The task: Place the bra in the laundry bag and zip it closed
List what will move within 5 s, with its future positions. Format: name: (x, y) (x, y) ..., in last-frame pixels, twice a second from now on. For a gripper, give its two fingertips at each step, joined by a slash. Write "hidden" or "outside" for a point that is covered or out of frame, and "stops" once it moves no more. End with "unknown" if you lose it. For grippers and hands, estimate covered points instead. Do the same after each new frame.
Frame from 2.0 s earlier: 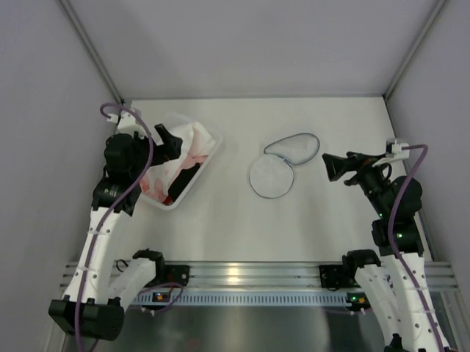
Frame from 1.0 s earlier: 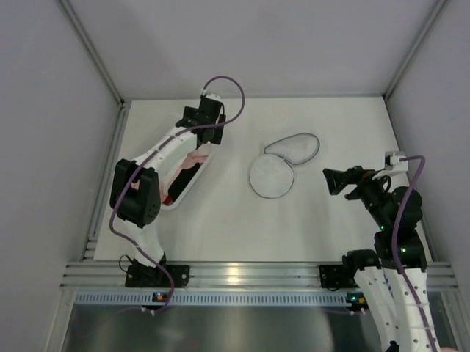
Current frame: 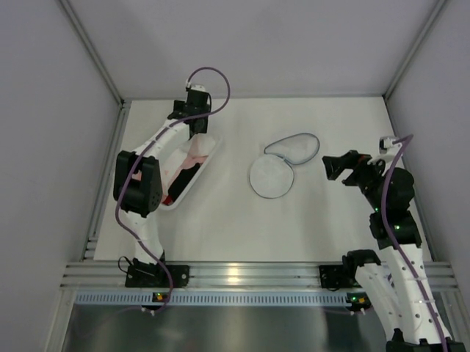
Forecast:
white bra: (177, 150) (177, 150) (179, 145) (194, 136) (196, 132) (193, 135) (184, 137) (179, 139) (178, 137) stops
robot's left gripper: (178, 125)/(196, 126) (185, 124)/(185, 124) (170, 95)/(170, 95) (177, 99)/(177, 99) (192, 109)/(192, 109) (187, 108)/(187, 108) (165, 105)/(165, 105) (164, 105)/(164, 105) (162, 105)/(162, 105) (165, 106)/(165, 106) (168, 107)/(168, 107)
robot's right gripper: (324, 156)/(347, 158) (324, 155)/(347, 157) (272, 160)/(290, 148) (236, 138)/(256, 122) (212, 149)/(232, 126) (198, 145)/(223, 128) (186, 157)/(209, 138) (173, 181)/(192, 159) (180, 165)/(201, 145) (175, 162)/(192, 139) (169, 142)/(185, 117)

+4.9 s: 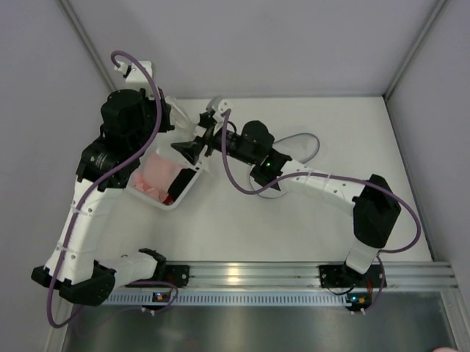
white bra: (180, 133) (164, 141) (167, 146) (181, 126) (182, 131) (179, 138) (175, 147) (173, 147) (198, 137) (241, 123) (249, 133)
robot's left gripper: (168, 106)/(168, 106) (167, 107)/(167, 107) (165, 107)/(165, 107) (167, 107)/(167, 107) (160, 106)/(160, 106) (164, 107)/(164, 107) (166, 107)/(166, 107) (164, 107)/(164, 107) (134, 108)/(167, 102) (179, 113)/(203, 112) (214, 117)/(227, 134)
robot's right gripper: (171, 145)/(187, 120) (160, 146)/(174, 121) (165, 164)/(173, 141) (169, 160)/(174, 137) (188, 161)/(200, 136) (176, 143)/(192, 116) (163, 129)/(179, 106) (169, 114)/(169, 114) (197, 110)/(197, 110) (257, 88)/(257, 88) (263, 104)/(263, 104)

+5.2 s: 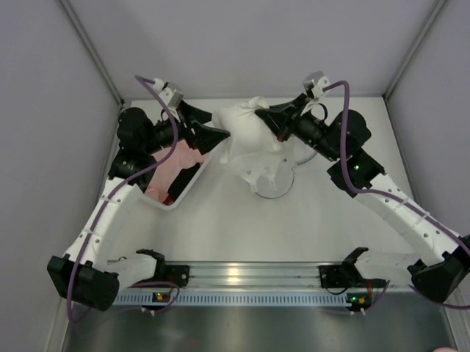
white bra: (250, 137) (250, 135) (248, 144) (248, 143) (247, 140) (245, 137) (240, 137) (236, 134) (226, 133) (213, 131) (214, 135)
robot's left gripper: (215, 115)/(229, 131) (221, 112)/(221, 112) (192, 97)/(209, 95) (208, 117)/(216, 105) (210, 110)/(215, 98) (209, 112)/(214, 101) (210, 111)/(214, 102) (212, 103)/(212, 103) stops
robot's right gripper: (258, 109)/(258, 109) (254, 115)/(254, 115) (255, 115)/(255, 115) (253, 115)/(253, 115) (252, 114)/(252, 114) (250, 112)/(250, 112) (248, 112)/(248, 112) (249, 110)/(249, 110) (245, 122)/(252, 116) (246, 127)/(257, 119) (249, 130)/(265, 125)

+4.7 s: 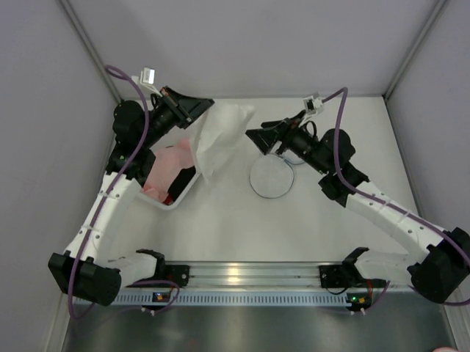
white bra: (219, 138) (211, 132) (216, 135) (219, 135) (221, 135) (220, 134) (225, 130) (233, 126) (278, 122) (289, 122) (297, 129)
robot's left gripper: (212, 100)/(212, 100) (214, 101)/(214, 101) (214, 100)/(214, 100) (215, 102)/(215, 102) (219, 101)/(219, 101) (223, 103)/(223, 103) (224, 104)/(224, 104) (186, 96)/(210, 99) (186, 115)/(211, 111) (226, 149)/(247, 148) (238, 166)/(257, 166)
robot's right gripper: (248, 130)/(262, 124) (255, 114)/(271, 111) (248, 112)/(260, 113) (246, 131)/(259, 120) (246, 138)/(260, 111) (235, 149)/(243, 121) (239, 133)/(239, 133) (253, 131)/(253, 131) (288, 130)/(288, 130) (303, 132)/(303, 132) (316, 136)/(316, 136)

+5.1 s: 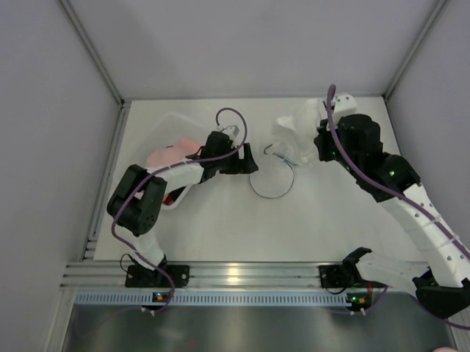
white bra: (299, 131) (305, 133) (302, 131) (296, 129) (299, 128) (301, 127) (293, 136) (287, 147) (270, 154) (267, 170) (268, 167)
round mesh laundry bag: (282, 164) (282, 164) (283, 164) (281, 166) (279, 168) (276, 171) (274, 172) (273, 173) (265, 179) (256, 185) (255, 181)
robot's left gripper: (239, 169)/(258, 168) (253, 177)/(260, 176) (258, 171)/(258, 171) (257, 175)/(257, 175) (251, 177)/(251, 177) (251, 178)/(251, 178) (251, 178)/(251, 178) (250, 178)/(250, 178) (243, 184)/(243, 184) (234, 187)/(234, 187) (230, 182)/(230, 182)
robot's right gripper: (317, 139)/(317, 139) (322, 142)/(322, 142) (317, 140)/(317, 140) (313, 138)/(313, 138) (321, 135)/(321, 135) (328, 133)/(328, 133) (311, 140)/(311, 140) (303, 149)/(303, 149) (278, 159)/(278, 159) (271, 183)/(271, 183) (267, 188)/(287, 173)

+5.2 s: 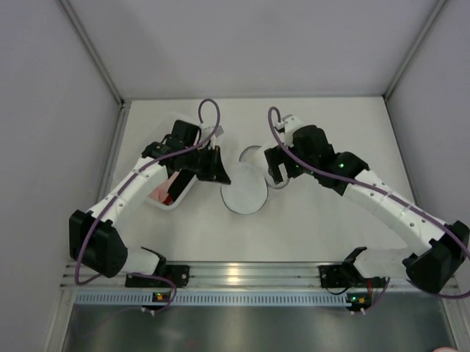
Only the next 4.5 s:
white bra: (268, 165) (268, 165) (268, 165) (268, 160) (267, 158) (263, 164) (260, 161) (255, 158) (243, 161) (236, 166)
round mesh laundry bag: (254, 179) (254, 179) (254, 179) (253, 173) (252, 166) (250, 171) (248, 170) (245, 167) (240, 164) (239, 161)
robot's left gripper: (230, 182)/(230, 182) (229, 182)/(229, 182) (229, 182)/(229, 182) (226, 175)/(226, 175) (227, 168)/(227, 168) (223, 175)/(223, 175) (221, 174)/(221, 174) (219, 172)/(219, 172) (199, 164)/(220, 156) (190, 163)/(210, 157)
robot's right gripper: (270, 171)/(293, 158) (290, 172)/(304, 169) (286, 171)/(296, 169) (295, 158)/(295, 158) (291, 178)/(291, 178) (276, 174)/(292, 171) (237, 197)/(252, 172) (222, 185)/(229, 171) (234, 165)/(234, 165) (243, 153)/(243, 153)

